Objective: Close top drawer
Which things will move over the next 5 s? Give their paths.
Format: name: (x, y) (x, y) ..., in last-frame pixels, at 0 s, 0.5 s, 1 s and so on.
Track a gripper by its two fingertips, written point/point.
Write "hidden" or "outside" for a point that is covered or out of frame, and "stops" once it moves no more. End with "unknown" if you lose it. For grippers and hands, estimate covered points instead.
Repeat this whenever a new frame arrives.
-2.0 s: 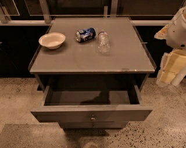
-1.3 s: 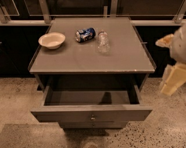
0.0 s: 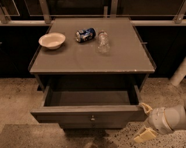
gray top drawer: (92, 97) (92, 99) (91, 102) (91, 104) stops
robot gripper: (140, 104)/(134, 140) (138, 107)/(132, 129) (136, 111)/(133, 123) (134, 113)/(134, 118) (132, 109)/(132, 111) (129, 94)/(129, 96) (127, 94)/(127, 96) (134, 121)/(135, 123) (143, 134)/(144, 137) (138, 143)/(139, 145) (129, 139)/(130, 141)

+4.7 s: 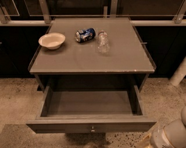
gray top drawer: (91, 105) (92, 104) (92, 101) (92, 98) (91, 96) (91, 94) (92, 90) (92, 89) (92, 86) (92, 84) (92, 82)
robot gripper: (136, 146)/(137, 147) (126, 135)/(127, 138) (122, 131)/(122, 133) (119, 126)/(119, 128) (116, 121)/(117, 124) (115, 117)/(115, 120) (114, 114)/(114, 116) (111, 110)/(111, 112) (110, 106)/(110, 109) (110, 105)/(110, 107) (109, 101)/(109, 103)

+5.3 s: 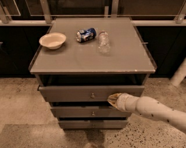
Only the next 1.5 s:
robot gripper: (108, 98)/(108, 100) (110, 98)/(110, 100) (118, 101)/(118, 103) (128, 107)/(128, 109)

